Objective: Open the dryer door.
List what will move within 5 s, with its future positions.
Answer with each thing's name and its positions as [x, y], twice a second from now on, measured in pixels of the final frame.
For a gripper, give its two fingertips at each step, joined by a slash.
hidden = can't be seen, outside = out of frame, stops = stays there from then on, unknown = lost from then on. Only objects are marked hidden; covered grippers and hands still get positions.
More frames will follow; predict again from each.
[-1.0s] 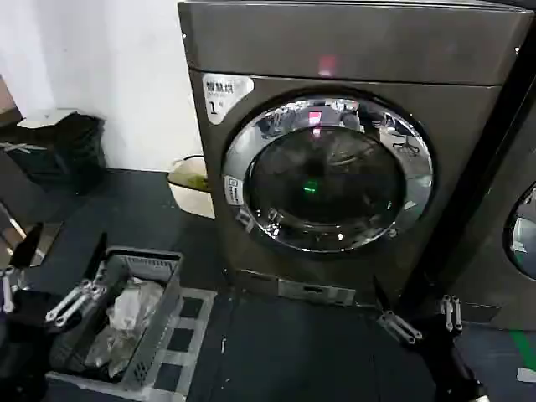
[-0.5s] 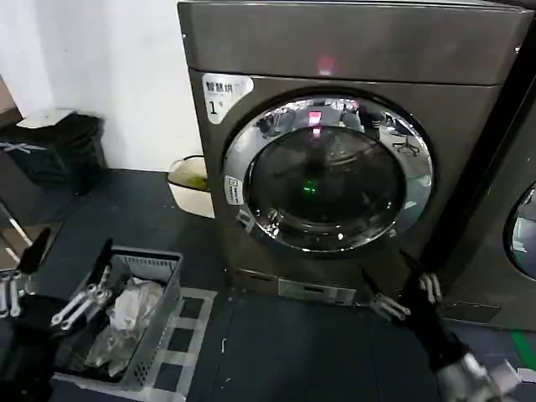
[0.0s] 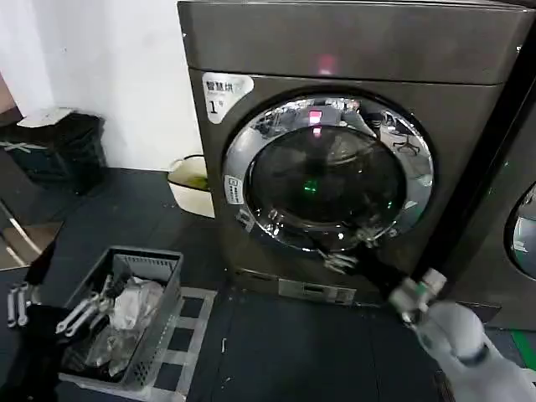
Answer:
round glass dryer door: [327, 173] [327, 173] [327, 176] [326, 178] [325, 181] [331, 204] [342, 232] [378, 263] [434, 278] [469, 279] [497, 276]
robot's left gripper: [54, 252]/[108, 257] [63, 257]/[116, 264] [68, 259]/[119, 266] [71, 260]/[120, 267] [106, 257]/[142, 271] [122, 227]/[148, 238] [198, 228]/[216, 243] [279, 248]/[292, 274] [342, 278]/[353, 312] [403, 293]/[417, 332] [460, 290]/[480, 331]
robot's right gripper: [300, 233]/[323, 213] [254, 220]/[274, 200] [234, 212]/[253, 193] [218, 213]/[236, 193] [220, 242]/[232, 216] [245, 298]/[247, 261] [306, 347]/[304, 299] [437, 287]/[464, 261] outside outside outside

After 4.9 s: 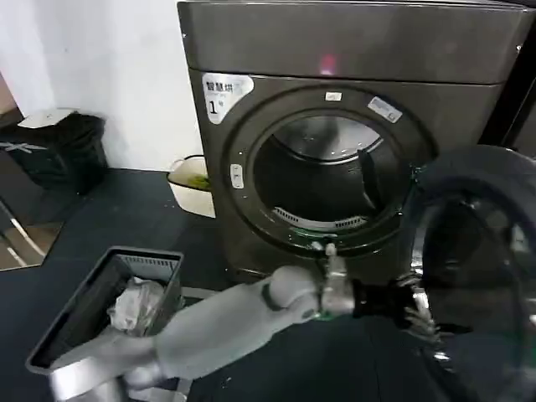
round glass dryer door: [492, 278] [516, 265] [530, 249] stops
robot's left gripper: [448, 294]/[466, 335] [487, 267]/[514, 304] [476, 221]/[510, 250] [396, 188]/[426, 213] [288, 211]/[303, 246] [205, 260]/[207, 293] [155, 289]/[143, 322] [134, 298]/[119, 329] [126, 305]/[109, 337] [118, 307]/[99, 338] [101, 313]/[79, 345]

